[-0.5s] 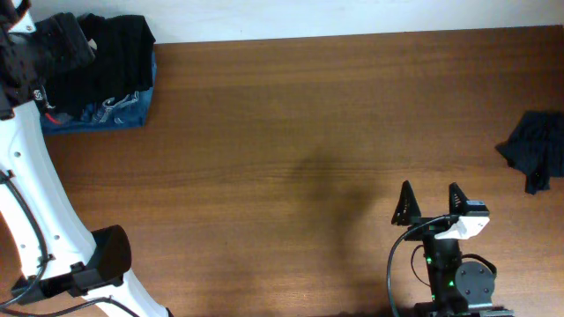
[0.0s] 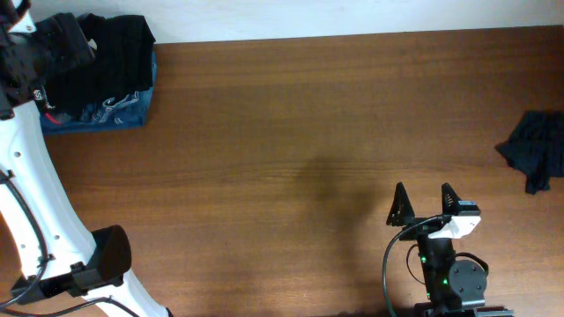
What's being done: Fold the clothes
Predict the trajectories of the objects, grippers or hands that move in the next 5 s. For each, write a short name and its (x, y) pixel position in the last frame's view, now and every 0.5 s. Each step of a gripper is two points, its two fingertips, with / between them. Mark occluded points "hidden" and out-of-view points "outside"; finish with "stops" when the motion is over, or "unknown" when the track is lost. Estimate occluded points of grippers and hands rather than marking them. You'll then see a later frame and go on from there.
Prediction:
robot's left gripper: (15, 66)/(75, 44) (15, 66)/(75, 44) (15, 66)/(75, 44) (16, 69)/(76, 48) (37, 80)/(97, 60) (101, 148)/(150, 134) (142, 182)/(190, 183) (144, 197)/(192, 199) (138, 206)/(185, 202) stops

